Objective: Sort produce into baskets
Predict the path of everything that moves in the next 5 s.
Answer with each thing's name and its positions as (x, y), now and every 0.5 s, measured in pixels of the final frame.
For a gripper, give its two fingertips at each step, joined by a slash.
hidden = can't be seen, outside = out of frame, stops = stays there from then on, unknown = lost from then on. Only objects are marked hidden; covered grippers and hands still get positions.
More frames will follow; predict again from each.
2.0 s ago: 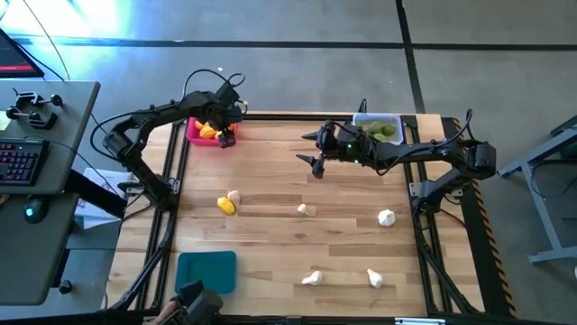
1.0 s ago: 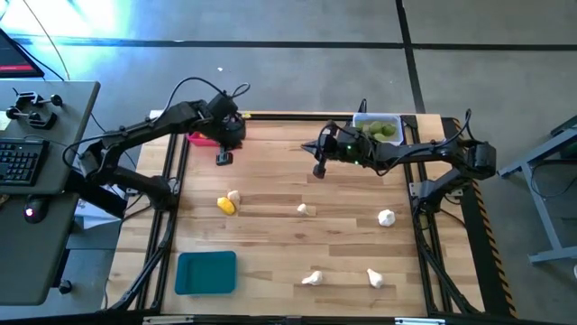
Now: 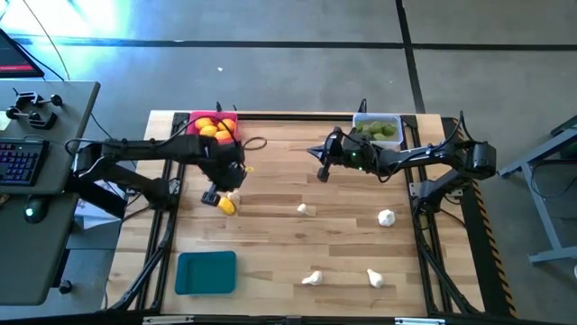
robot's left gripper: (233, 190)/(232, 191) (228, 196)/(224, 204) (230, 196)/(223, 208) (226, 200)/(219, 211) (225, 200)/(218, 211) (229, 198)/(224, 210) (233, 197)/(228, 209) (233, 198)/(229, 208) (227, 175)/(226, 182) (215, 140)/(219, 145) (207, 121)/(213, 123)

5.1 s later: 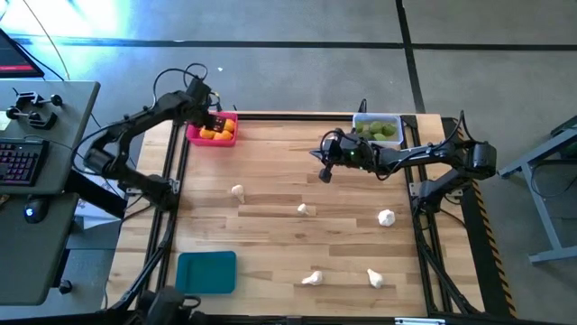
robot's left gripper: (207, 123)/(213, 125) (207, 123)/(216, 127) (207, 118)/(217, 123) (213, 121)/(217, 123) (224, 113)/(225, 113) (246, 119)/(246, 119) (257, 167)/(257, 167) (244, 187)/(242, 193) (240, 188)/(234, 199) (241, 184)/(234, 194) (241, 189)/(236, 195)
robot's right gripper: (310, 152)/(310, 152) (310, 152)/(310, 152) (310, 152)/(310, 152) (310, 152)/(310, 152) (311, 150)/(311, 150) (316, 148)/(316, 148) (314, 162)/(315, 159) (312, 173)/(315, 163) (311, 178)/(315, 165) stops

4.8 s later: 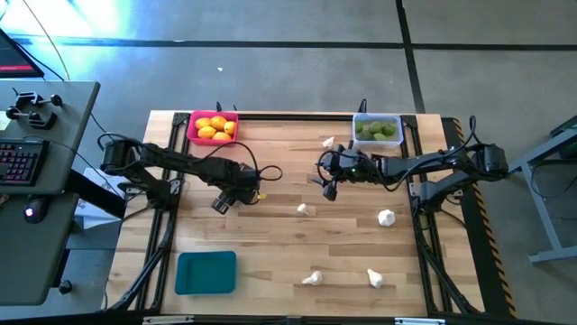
garlic bulb: (329, 143) (329, 143) (329, 143) (329, 143) (329, 143) (329, 143) (329, 143) (329, 143) (329, 143) (328, 143) (316, 150)
robot's left gripper: (242, 189)/(236, 197) (240, 199)/(236, 205) (216, 249)/(215, 257) (213, 266)/(216, 273) (219, 258)/(223, 265) (213, 260)/(218, 272) (230, 238)/(231, 244) (267, 201)/(267, 201) (270, 177)/(270, 177) (269, 173)/(269, 173) (268, 165)/(269, 165)
robot's right gripper: (311, 179)/(315, 165) (312, 180)/(316, 166) (314, 183)/(318, 170) (314, 183)/(319, 170) (314, 183)/(319, 170) (314, 183)/(319, 170) (321, 163)/(330, 154) (324, 148)/(337, 143) (322, 141)/(336, 137) (324, 145)/(334, 143) (314, 151)/(319, 149)

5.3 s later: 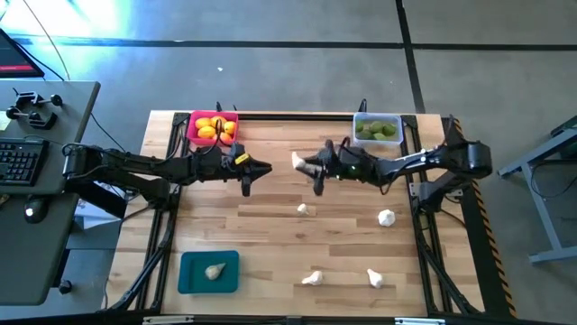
garlic bulb: (298, 161) (293, 176) (292, 182) (292, 182) (288, 182) (267, 197) (241, 233) (215, 257) hidden hidden hidden
robot's left gripper: (272, 166)/(272, 169) (280, 170)/(279, 177) (291, 171)/(290, 178) (290, 174)/(290, 174) (288, 172)/(288, 172) (268, 188)/(268, 188) (246, 227)/(246, 227) (221, 254)/(221, 254) (205, 264)/(205, 264) (202, 265)/(201, 270) (216, 268)/(215, 269)
robot's right gripper: (298, 166)/(300, 161) (290, 187)/(291, 180) (290, 188)/(290, 181) (290, 188)/(290, 181) (291, 189)/(293, 171) (297, 186)/(300, 174) (300, 186)/(300, 185) (302, 190)/(302, 190) (302, 190)/(302, 190) (302, 194)/(303, 187) (307, 215)/(311, 199)

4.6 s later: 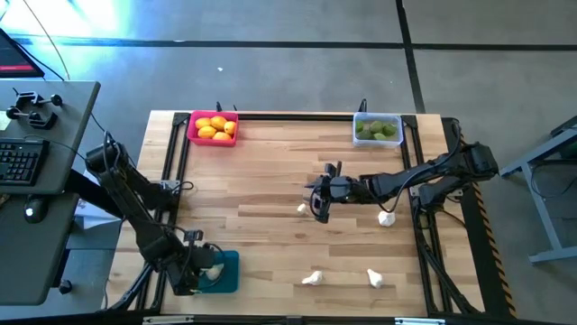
small garlic bulb: (303, 209) (303, 209) (303, 208) (302, 208) (286, 221) (245, 246) (230, 259) (231, 255) (231, 275) (233, 271) (233, 271)
robot's left gripper: (202, 265)/(201, 271) (221, 266)/(221, 266) (248, 265)/(248, 265) (261, 233)/(261, 233) (254, 200)/(254, 200) (253, 184)/(253, 184) stops
robot's right gripper: (302, 197)/(304, 188) (307, 218)/(311, 203) (304, 218)/(311, 204) (305, 215)/(308, 209) (292, 223)/(292, 223) (253, 247)/(253, 246) (236, 259)/(236, 259) (237, 256)/(237, 255) (241, 254)/(242, 246) (262, 239)/(262, 239) (300, 233)/(300, 233)

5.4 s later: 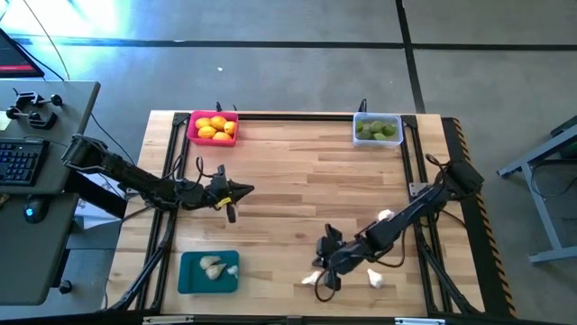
garlic bulb: (313, 278) (313, 278) (313, 278) (307, 274) (265, 258) (236, 262) (230, 263) stops
robot's right gripper: (313, 264)/(313, 263) (319, 284)/(317, 267) (319, 287)/(314, 271) (314, 280)/(312, 274) (268, 254)/(267, 248) (241, 265)/(239, 260) (237, 268)/(233, 255) (236, 248)/(235, 238) (265, 219)/(265, 219) (331, 212)/(331, 212) (379, 217)/(384, 210)

